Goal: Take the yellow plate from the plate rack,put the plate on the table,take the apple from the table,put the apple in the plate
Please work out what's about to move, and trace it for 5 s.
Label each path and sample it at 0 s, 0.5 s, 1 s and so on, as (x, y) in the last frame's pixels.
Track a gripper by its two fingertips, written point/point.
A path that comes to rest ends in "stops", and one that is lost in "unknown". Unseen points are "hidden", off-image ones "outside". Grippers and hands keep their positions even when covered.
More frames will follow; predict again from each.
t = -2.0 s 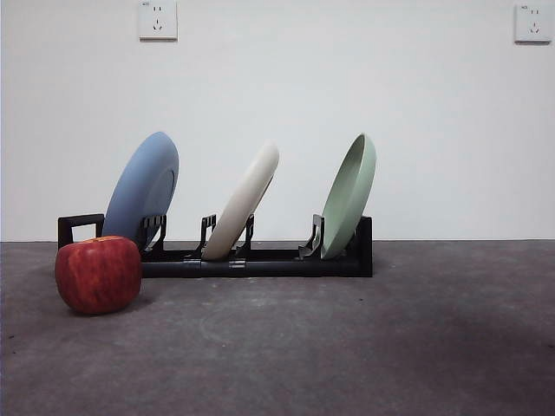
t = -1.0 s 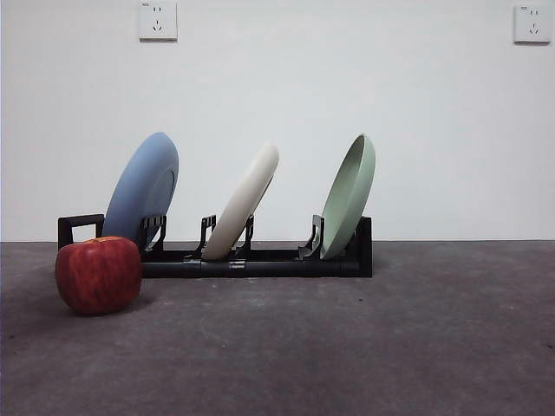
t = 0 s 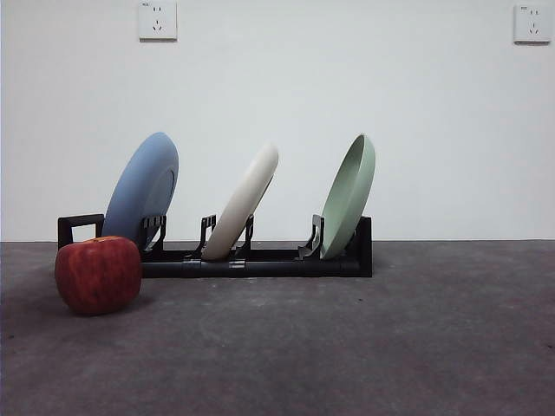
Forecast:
pale cream plate: (241, 201) (241, 201) (241, 201) (241, 201) (241, 201) (242, 187) (236, 113) (218, 44) (271, 193) (260, 303) (266, 323)
left gripper: outside outside (164, 23)/(205, 0) (228, 130)/(274, 120) (244, 172)/(284, 168) (267, 156)/(272, 153) (261, 92)/(266, 88) outside (300, 197)/(307, 186) (296, 340)/(306, 317) (302, 350)/(327, 315)

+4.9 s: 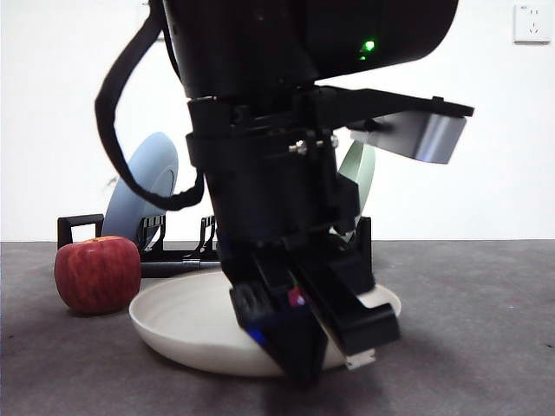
red apple: (98, 275) (98, 275) (98, 275) (98, 275) (98, 275) (98, 275) (98, 275) (101, 273) (135, 218) (228, 55) (280, 112)
left gripper: (308, 387)/(331, 340) (281, 210)/(310, 222) outside outside outside outside outside outside outside outside outside
right gripper: outside outside outside (295, 0)/(359, 55) (169, 60)/(244, 117) (58, 162)/(146, 191) (44, 245)/(139, 254) (52, 284)/(143, 285) (95, 227)/(169, 228) (191, 61)/(261, 73) (242, 123)/(315, 124)

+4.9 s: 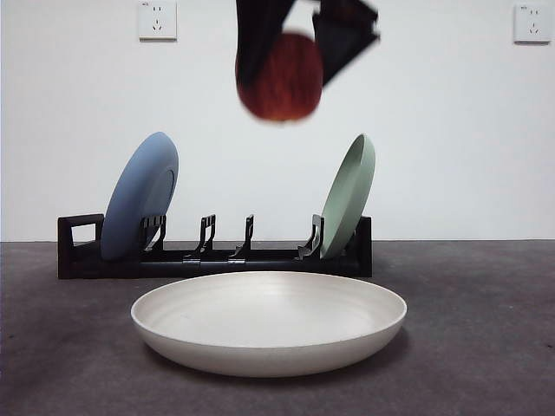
red apple: (279, 77) (281, 244) (290, 272) (295, 291) (295, 291) (291, 289) stops
right gripper: (243, 88)/(316, 90) (240, 257)/(314, 252) (249, 287)/(322, 275) (254, 308)/(328, 293) (253, 308)/(330, 295) (265, 231)/(348, 234) (301, 134)/(387, 154) (401, 0)/(476, 35) outside outside outside

